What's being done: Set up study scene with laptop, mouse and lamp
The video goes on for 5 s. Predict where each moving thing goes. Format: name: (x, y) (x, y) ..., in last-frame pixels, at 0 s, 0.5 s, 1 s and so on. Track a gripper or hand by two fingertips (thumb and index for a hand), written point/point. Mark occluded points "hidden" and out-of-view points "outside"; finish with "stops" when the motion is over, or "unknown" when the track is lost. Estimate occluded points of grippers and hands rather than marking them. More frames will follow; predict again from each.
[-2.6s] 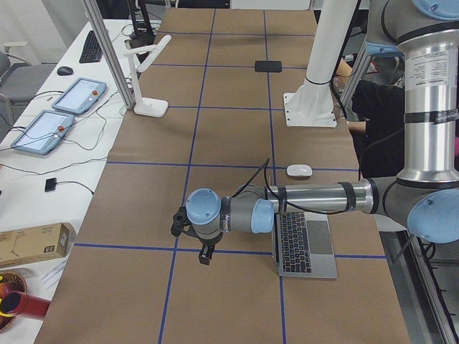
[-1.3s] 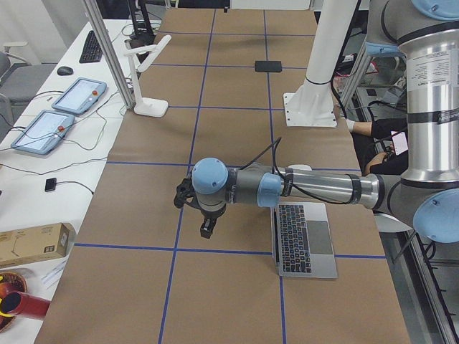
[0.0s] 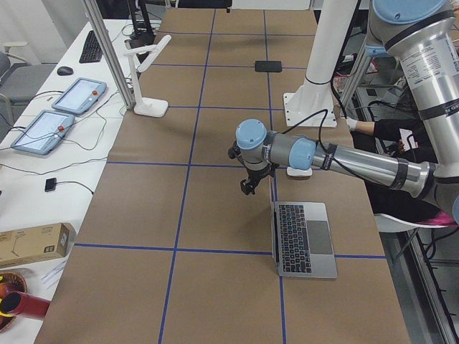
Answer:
grey laptop: (303, 238) (303, 238) (303, 238) (303, 238) (303, 238) (303, 238) (303, 238) (302, 238) (301, 237) (297, 236) (285, 230)
robot's left gripper: (253, 192)/(271, 177) (256, 190)/(276, 177) (259, 191)/(279, 180) (258, 194)/(280, 186) (258, 199)/(278, 192) (260, 201)/(277, 197) (264, 203)/(277, 200) (268, 203)/(272, 202) (268, 203)/(269, 203) (266, 203)/(268, 203) (258, 202)/(259, 202)

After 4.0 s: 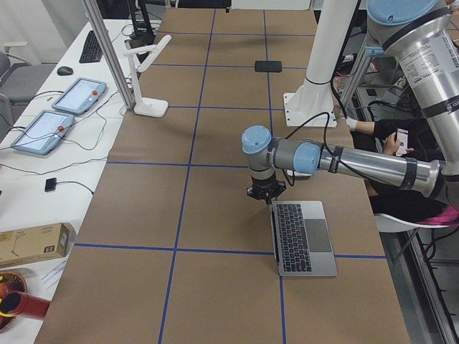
grey laptop: (301, 237) (296, 236) (283, 229) (255, 211) (237, 178) (225, 155) (215, 141) (204, 131) (197, 130) (190, 130) (191, 130)
robot's left gripper: (268, 203)/(269, 203) (266, 203)/(267, 203) (256, 202)/(258, 201) (230, 180)/(232, 180) (207, 142)/(208, 142) (203, 113)/(204, 113) (192, 94)/(194, 94) (189, 91)/(190, 91) (185, 94)/(186, 94) (183, 94)/(184, 94) (181, 91)/(189, 94)

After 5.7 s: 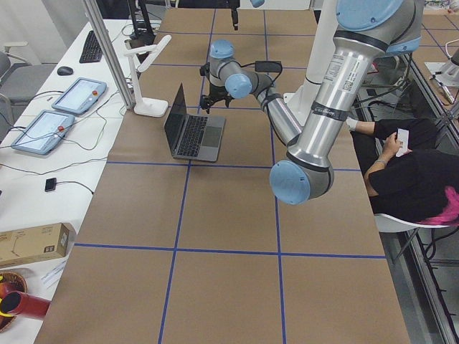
hand (bare) on the right: (401, 143)/(396, 133) (400, 143)/(395, 134) (399, 143)/(394, 134) (399, 143)/(393, 134) (398, 143)/(394, 133) (398, 143)/(394, 133) (398, 142)/(394, 133) (397, 142)/(394, 133) (393, 138)/(389, 129) (390, 141)/(386, 135) (389, 149)/(384, 146)
robot's left gripper: (209, 113)/(226, 107) (238, 130)/(245, 116) (258, 134)/(262, 119) (262, 141)/(266, 127) stops
robot's right gripper: (237, 29)/(236, 25) (252, 42)/(250, 38) (263, 53)/(262, 49) (269, 57)/(267, 53) (273, 60)/(270, 55) (275, 61)/(273, 57) (276, 61)/(274, 58) (276, 61)/(275, 59) (275, 61)/(275, 60) (273, 60)/(273, 60) (266, 57)/(266, 57)

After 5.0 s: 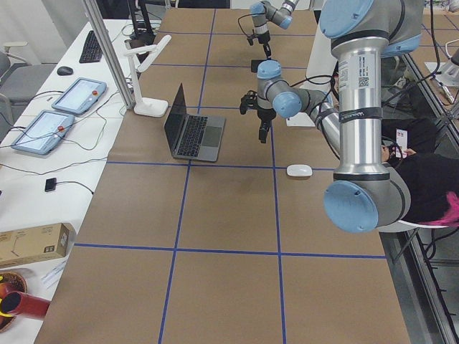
black mouse pad: (265, 66) (247, 60) (229, 54) (217, 53) (211, 54) (210, 56) (214, 62) (228, 79) (236, 85) stops
hand (bare) on the right: (389, 149)/(384, 146) outside outside outside outside outside outside outside (400, 145)/(397, 140) (401, 144)/(397, 137) (401, 141)/(399, 132)
robot's left gripper: (264, 143)/(268, 129) (266, 146)/(269, 131) (268, 146)/(267, 130) (272, 151)/(270, 135) (278, 156)/(276, 141) (282, 158)/(280, 143) (282, 159)/(280, 144) (282, 159)/(280, 144) (281, 163)/(279, 148) (282, 170)/(281, 155) (286, 170)/(286, 155)
robot's right gripper: (266, 57)/(266, 57) (253, 51)/(253, 51) (237, 47)/(237, 47) (225, 45)/(225, 45) (219, 48)/(219, 48) (216, 50)/(216, 50) (217, 49)/(217, 49) (219, 50)/(218, 48) (218, 51)/(214, 44) (213, 54)/(207, 46) (212, 54)/(206, 46)

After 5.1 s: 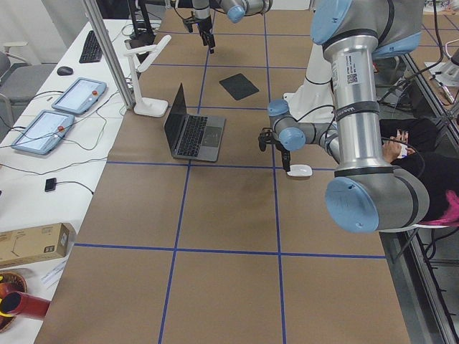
white computer mouse: (299, 171) (299, 171) (299, 171) (299, 171) (299, 171) (299, 171) (299, 171) (299, 171) (299, 170) (298, 169) (289, 159)
robot's left gripper: (288, 171)/(288, 156) (290, 172)/(290, 157) (292, 175)/(292, 160) (296, 174)/(296, 159) (297, 174)/(297, 160) (297, 174)/(297, 160) (299, 174)/(299, 160) stops

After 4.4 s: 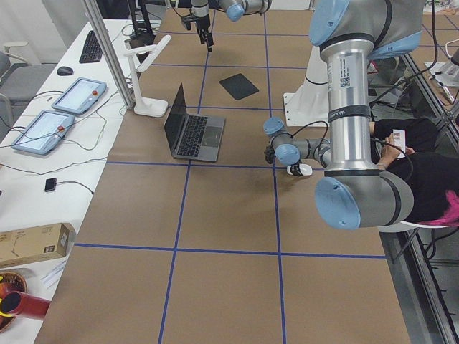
white computer mouse: (299, 170) (290, 160) (281, 151) (268, 140) (249, 125) (240, 106) (230, 86) (231, 81) (233, 80) (233, 84) (233, 89)
robot's left gripper: (301, 175)/(300, 164) (300, 173)/(300, 163) (292, 163)/(292, 152) (268, 144)/(268, 133) (241, 128)/(241, 117) (230, 108)/(230, 97) (229, 90)/(229, 81) (232, 82)/(233, 73) (235, 85)/(235, 77) (235, 86)/(237, 75) (230, 88)/(233, 76)
robot's right gripper: (209, 53)/(203, 45) (210, 53)/(203, 45) (210, 50)/(204, 43) (208, 40)/(203, 32) (203, 29)/(200, 21) (203, 22)/(201, 14) (202, 20)/(200, 12) (201, 10)/(200, 3) (201, 8)/(200, 1) (201, 7)/(200, 1) (204, 6)/outside

